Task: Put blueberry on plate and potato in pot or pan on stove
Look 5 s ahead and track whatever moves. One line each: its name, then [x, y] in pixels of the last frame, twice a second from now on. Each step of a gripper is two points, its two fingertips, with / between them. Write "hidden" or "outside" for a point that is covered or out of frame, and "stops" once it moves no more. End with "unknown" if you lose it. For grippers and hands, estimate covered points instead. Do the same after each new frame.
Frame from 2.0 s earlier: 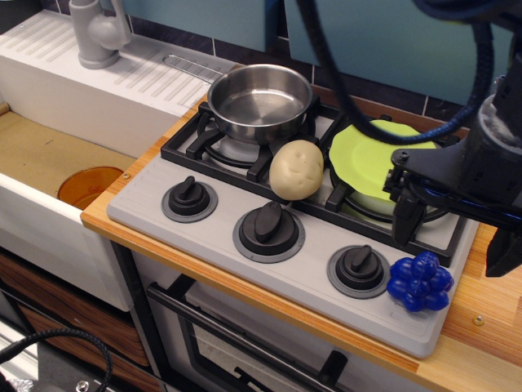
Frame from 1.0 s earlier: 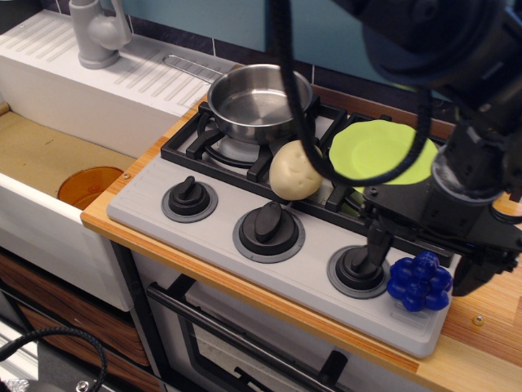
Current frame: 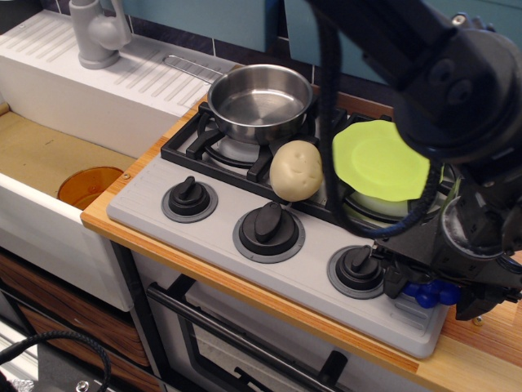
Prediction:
blue toy blueberry cluster: [432, 283] [432, 278] [419, 230] [402, 172] [395, 139] [404, 143] stops
black robot gripper: [391, 296]/[464, 318] [388, 290]/[464, 317] [377, 243]/[448, 268] [365, 186]/[429, 207] [362, 150]/[427, 171] [374, 148]/[451, 173] [338, 102]/[412, 133] [338, 98]/[411, 131] [324, 84]/[394, 116] [294, 63]/[357, 93] [274, 87]/[338, 114]

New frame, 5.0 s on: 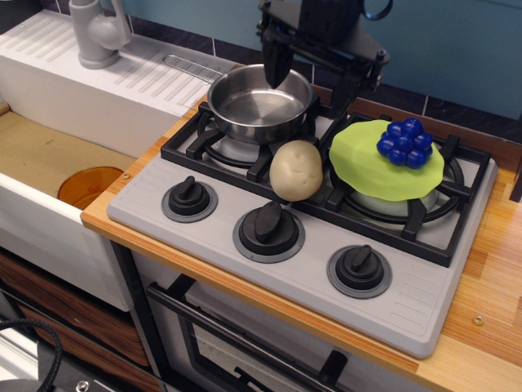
blue toy blueberry cluster: [405, 144] [405, 144] [405, 144] [407, 139] [409, 135] [411, 131] stops
beige toy potato: [296, 170] [296, 170] [295, 171] [297, 167] [298, 164] [299, 160] [292, 171] [292, 103] [280, 54] [267, 80] [263, 96]
lime green plate: [387, 160] [387, 160] [387, 160] [388, 155] [389, 150] [390, 146] stops
black robot gripper: [274, 87]/[338, 114] [261, 131]/[324, 159] [259, 164]/[321, 189] [261, 167]/[322, 190] [263, 170]/[323, 191] [265, 173]/[324, 192] [254, 184]/[316, 207] [252, 114]/[316, 139] [244, 68]/[301, 94] [235, 94]/[288, 118] [235, 119]/[289, 144]

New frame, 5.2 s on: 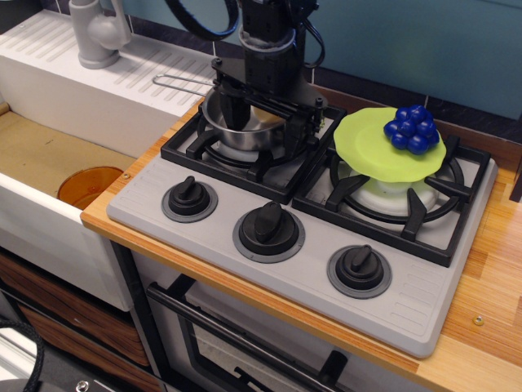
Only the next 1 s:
beige toy potato: [263, 102] [247, 105] [249, 108]
black robot gripper: [236, 128]/[291, 155] [240, 115]/[301, 142] [231, 119]/[302, 145]

